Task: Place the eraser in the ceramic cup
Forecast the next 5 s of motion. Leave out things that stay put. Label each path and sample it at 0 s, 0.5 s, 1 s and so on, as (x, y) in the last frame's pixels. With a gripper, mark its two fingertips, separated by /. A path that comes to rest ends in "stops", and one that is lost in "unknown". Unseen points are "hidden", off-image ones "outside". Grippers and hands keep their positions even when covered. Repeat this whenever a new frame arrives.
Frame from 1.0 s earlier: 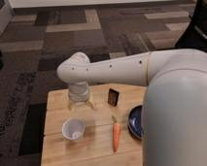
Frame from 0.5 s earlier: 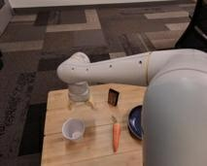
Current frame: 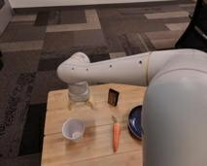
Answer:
robot's right gripper: (73, 108)/(93, 106) (73, 108)/(93, 106) (73, 108)/(93, 106) (73, 108)/(93, 106) (73, 108)/(93, 106) (78, 101)/(98, 100) (89, 95)/(108, 94) (97, 91)/(117, 91) (100, 89)/(120, 91) (108, 86)/(127, 90) (106, 87)/(124, 92)

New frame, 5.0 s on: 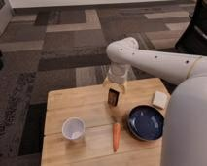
dark rectangular eraser: (113, 97) (114, 97) (114, 97) (114, 97) (106, 91) (97, 85) (94, 87) (83, 93) (68, 105) (67, 117) (71, 119)
robot's right gripper: (106, 87)/(124, 92) (105, 90)/(123, 96) (113, 94)/(116, 94) (115, 92)/(116, 92) (99, 82)/(100, 82) (98, 81)/(99, 81) (92, 85)/(93, 85) (79, 91)/(81, 90) (63, 101)/(65, 101) (69, 113)/(70, 112) (73, 117)/(75, 116)

